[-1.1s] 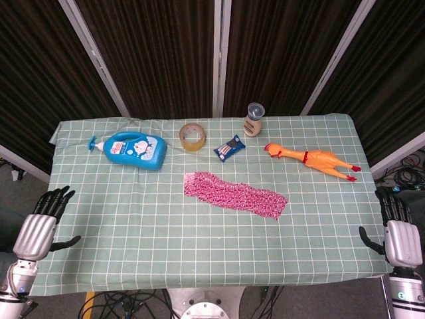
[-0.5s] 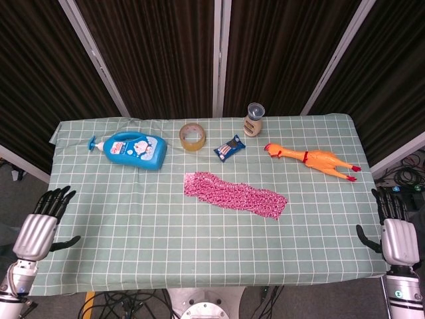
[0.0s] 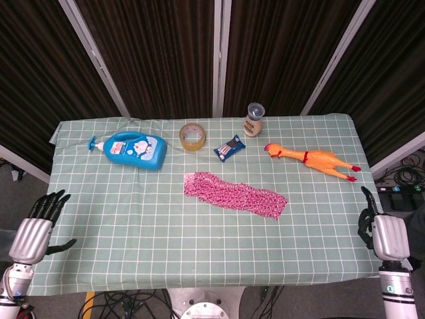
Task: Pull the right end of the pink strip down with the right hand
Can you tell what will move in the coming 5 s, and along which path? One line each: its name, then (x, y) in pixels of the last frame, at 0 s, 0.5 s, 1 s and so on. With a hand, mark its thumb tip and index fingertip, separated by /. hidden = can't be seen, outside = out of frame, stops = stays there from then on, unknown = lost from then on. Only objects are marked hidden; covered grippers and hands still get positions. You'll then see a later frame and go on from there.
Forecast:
pink patterned playing card: (278, 206) (278, 206) (278, 206) (278, 206) (277, 208) (275, 210) (267, 217) (256, 228) (252, 233) stops
left robot hand: (76, 241)/(70, 195) (72, 241)/(65, 195) (69, 241)/(61, 195) (68, 240)/(59, 195) (68, 240)/(60, 195) (68, 241)/(60, 196) (67, 240)/(58, 195) (64, 240)/(55, 195) stops
right robot hand: (360, 231)/(363, 187) (315, 232)/(304, 204) (295, 231)/(285, 208) (289, 226)/(280, 201) (288, 230)/(280, 205) (289, 235)/(280, 211) (283, 242)/(273, 218) (272, 252)/(261, 230) (269, 253)/(257, 233) (282, 225)/(273, 200) (278, 224)/(270, 200)

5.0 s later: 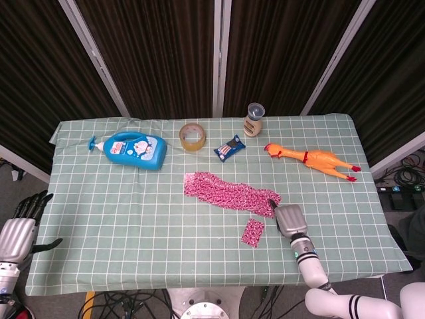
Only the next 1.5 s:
pink patterned playing card: (271, 205) (281, 211) (292, 217) (300, 221)
right robot hand: (278, 224)/(270, 200) (288, 231)/(280, 207) (301, 237)/(293, 213) (309, 242)/(301, 217)

